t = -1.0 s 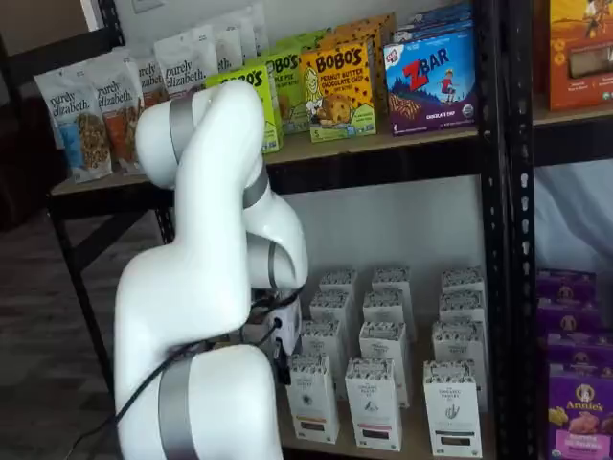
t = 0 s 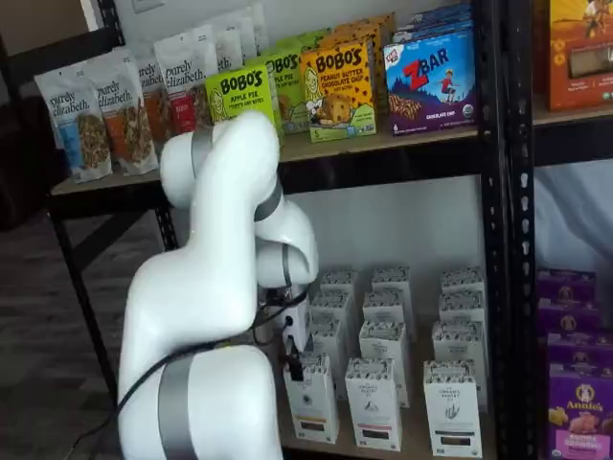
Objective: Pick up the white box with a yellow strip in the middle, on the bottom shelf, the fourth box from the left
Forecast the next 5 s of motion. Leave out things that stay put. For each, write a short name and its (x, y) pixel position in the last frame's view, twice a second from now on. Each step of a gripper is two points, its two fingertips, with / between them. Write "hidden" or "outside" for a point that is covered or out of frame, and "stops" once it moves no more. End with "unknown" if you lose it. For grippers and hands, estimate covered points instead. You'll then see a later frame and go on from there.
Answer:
gripper: (298, 370)/(307, 343) (305, 368)/(313, 341) (309, 370)/(317, 343) (312, 373)/(320, 346) (315, 375)/(322, 347) (315, 375)/(323, 348) (316, 376)/(323, 349) (312, 377)/(319, 352) (312, 377)/(318, 354) (312, 374)/(317, 356) (310, 374)/(314, 358)

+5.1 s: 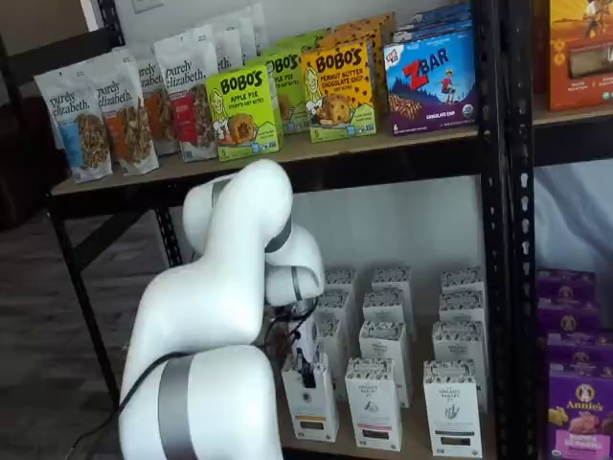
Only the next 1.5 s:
white box with yellow strip: (310, 397) (306, 403) (301, 408) (297, 413)
gripper: (309, 374)/(313, 359) (301, 381)/(306, 365) (294, 387)/(299, 370) (291, 385)/(297, 368)

